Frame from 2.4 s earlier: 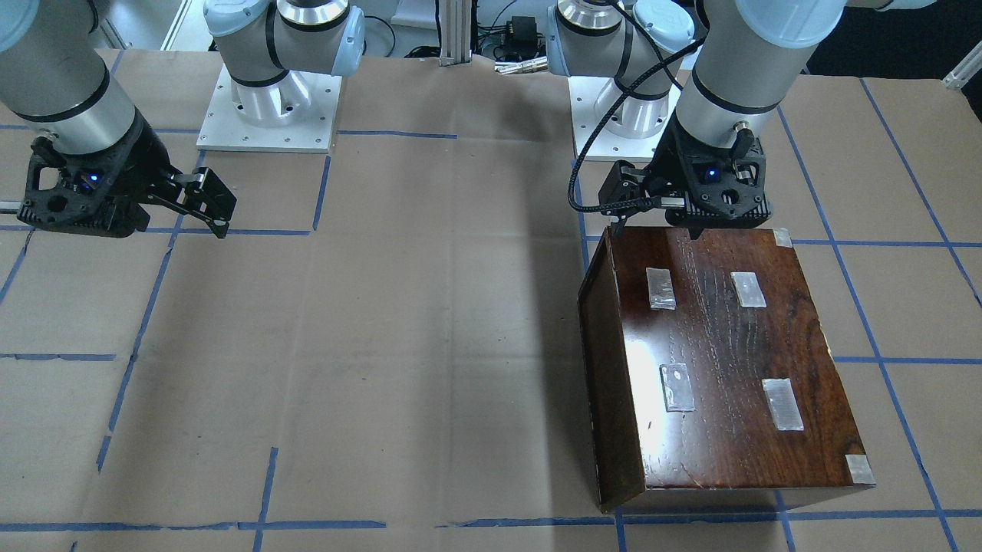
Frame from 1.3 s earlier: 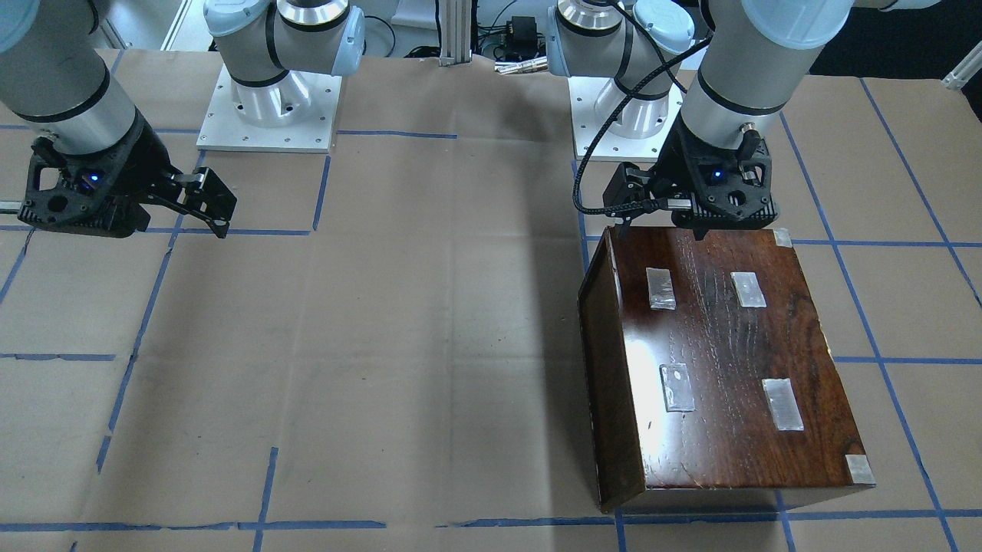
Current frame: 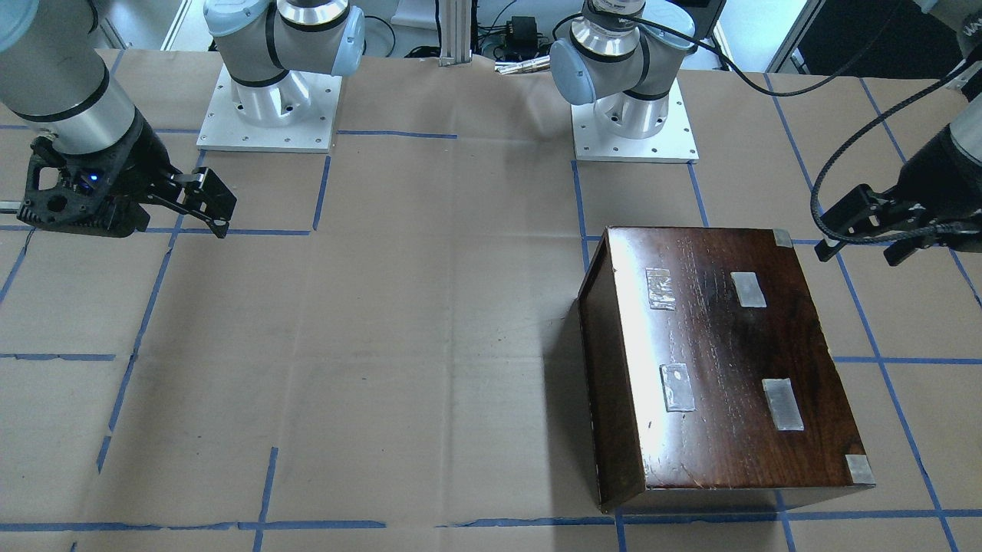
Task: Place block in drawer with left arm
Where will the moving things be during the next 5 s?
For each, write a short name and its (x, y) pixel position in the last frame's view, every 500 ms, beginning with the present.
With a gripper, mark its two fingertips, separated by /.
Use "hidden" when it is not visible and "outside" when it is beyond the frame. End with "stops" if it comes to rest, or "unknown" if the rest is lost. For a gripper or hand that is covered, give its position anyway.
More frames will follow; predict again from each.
robot's left gripper: (885, 261)/(821, 257) (935, 290)/(882, 282) (935, 309)/(891, 299) (910, 327)/(871, 315) (886, 348)/(847, 336) (884, 359)/(843, 349) (879, 364)/(839, 354) (869, 371)/(829, 361) (861, 379)/(820, 368) stops

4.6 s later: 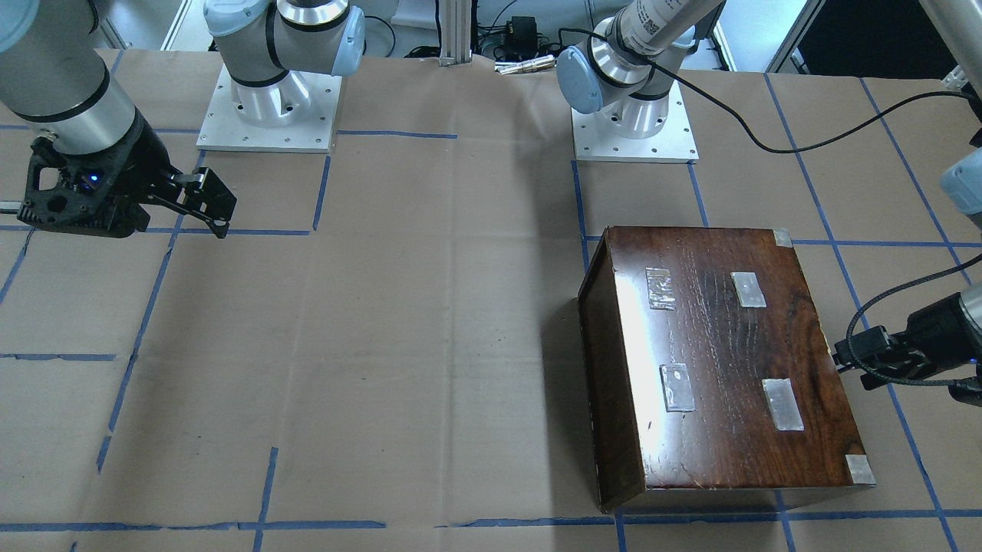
light wooden drawer: hidden hidden hidden hidden (758, 362) (764, 362) (776, 362) (787, 362) (797, 362) (806, 362) (816, 362)
robot's left gripper: (860, 384)/(820, 373) (857, 385)/(817, 375) (858, 385)/(818, 375) (868, 385)/(828, 375) (883, 382)/(843, 372) (896, 378)/(854, 370) (907, 374)/(865, 367) (917, 371)/(876, 365) (929, 370)/(887, 364) (940, 367)/(897, 363) (953, 362)/(908, 357)

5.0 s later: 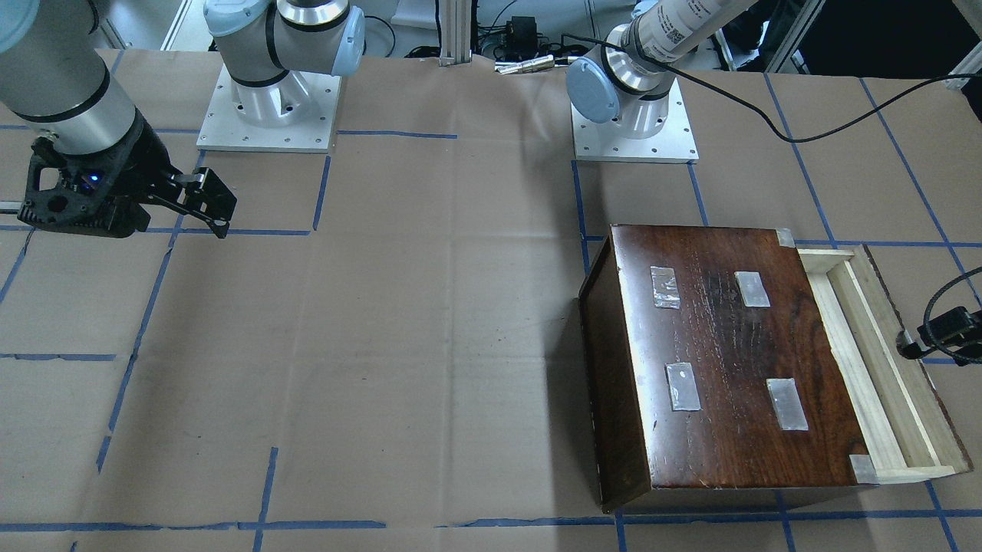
robot's left gripper: (953, 361)/(908, 357) (964, 358)/(919, 354) outside/(955, 355) outside outside outside outside outside outside outside outside

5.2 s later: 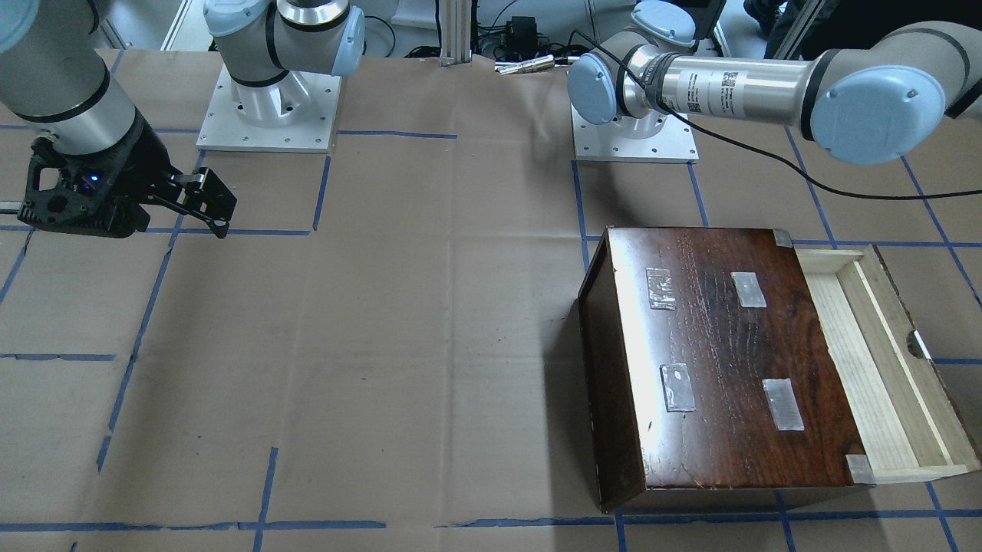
yellow block: hidden hidden (980, 325) (943, 336) (897, 349) (872, 362) (856, 370) stops
robot's left gripper: outside outside outside (946, 344)/(913, 345) (907, 358)/(874, 360) (882, 367)/(850, 369) (904, 363)/(850, 365) (920, 329)/(861, 332) (878, 278)/(821, 287) (780, 243)/(717, 253) (716, 216)/(650, 223)

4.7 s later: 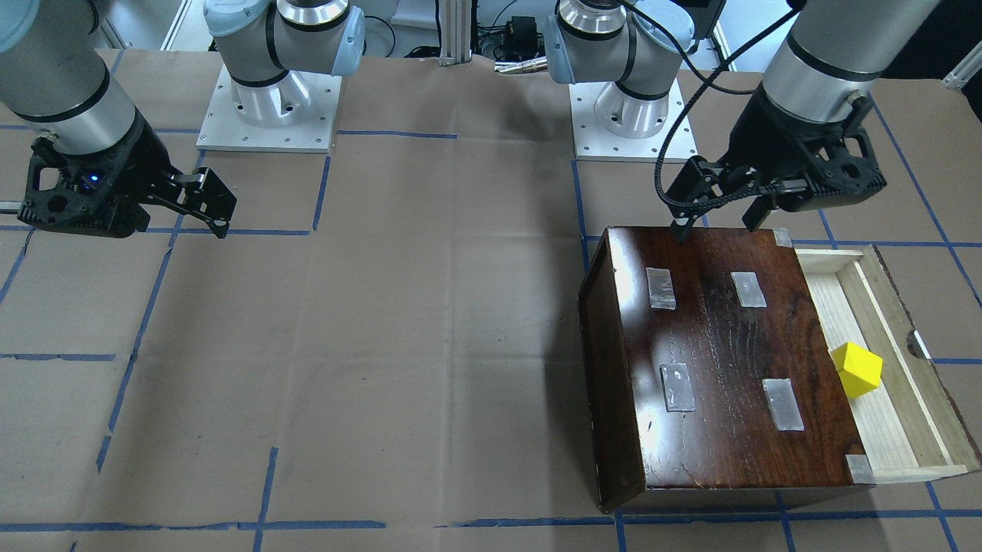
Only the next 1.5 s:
robot's left gripper: (744, 227)/(678, 236) (700, 214)/(633, 219) (695, 219)/(625, 216) (689, 222)/(618, 211)

